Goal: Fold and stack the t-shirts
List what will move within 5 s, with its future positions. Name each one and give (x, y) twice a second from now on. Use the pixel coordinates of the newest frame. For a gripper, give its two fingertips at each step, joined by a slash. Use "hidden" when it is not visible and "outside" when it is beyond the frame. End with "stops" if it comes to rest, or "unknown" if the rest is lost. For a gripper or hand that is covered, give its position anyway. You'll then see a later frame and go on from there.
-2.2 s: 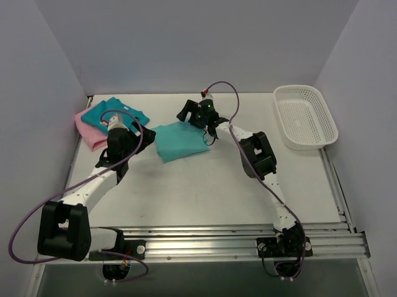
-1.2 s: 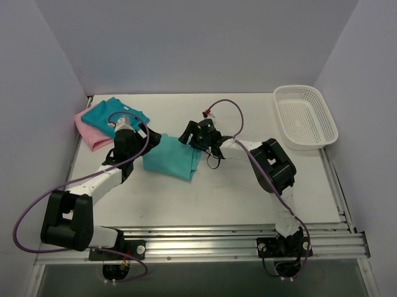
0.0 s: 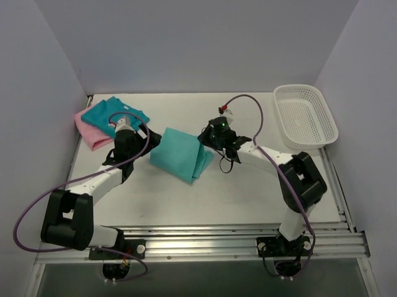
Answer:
mint green folded t-shirt: (181, 155) (193, 158) (203, 161) (214, 166) (221, 170) (226, 173) (226, 174) (228, 174) (227, 178) (204, 191) (196, 196)
left gripper: (141, 124)/(161, 136) (142, 125)/(162, 137) (143, 126)/(163, 139) (145, 127)/(164, 140) (145, 127)/(164, 140) (155, 123)/(173, 138) (181, 119)/(196, 136) (180, 123)/(197, 140) (175, 127)/(193, 145) (174, 149)/(194, 167) (173, 174)/(190, 194)
right gripper: (198, 138)/(201, 141) (212, 159)/(215, 162) (223, 161)/(226, 164) (232, 169)/(235, 173) (227, 168)/(230, 172) (224, 168)/(240, 149) (222, 154)/(231, 146) (230, 151)/(235, 150) (237, 157)/(241, 160) (217, 179)/(221, 184) (221, 185)/(237, 171)

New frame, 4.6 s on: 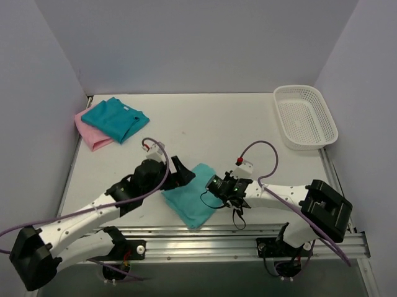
mint green folded t-shirt: (196, 196) (197, 196) (197, 196) (198, 195) (201, 184) (191, 158) (171, 132) (150, 118) (135, 115) (121, 115) (111, 116)
left gripper: (174, 157)/(195, 175) (173, 179)/(188, 200) (162, 190)/(180, 204) (169, 189)/(189, 199) (182, 193)/(185, 196) (170, 160)/(172, 163) (151, 128)/(153, 131) (133, 108)/(135, 110) (118, 103)/(119, 106) (99, 107)/(100, 110) (83, 107)/(88, 113)
right gripper: (207, 186)/(213, 192) (225, 185)/(243, 165) (241, 181)/(262, 162) (244, 179)/(264, 162) (245, 180)/(266, 162) (249, 180)/(270, 163) (256, 181)/(280, 165) (259, 182)/(284, 166) (257, 182)/(280, 166) (253, 182)/(274, 165) (249, 182)/(269, 164)

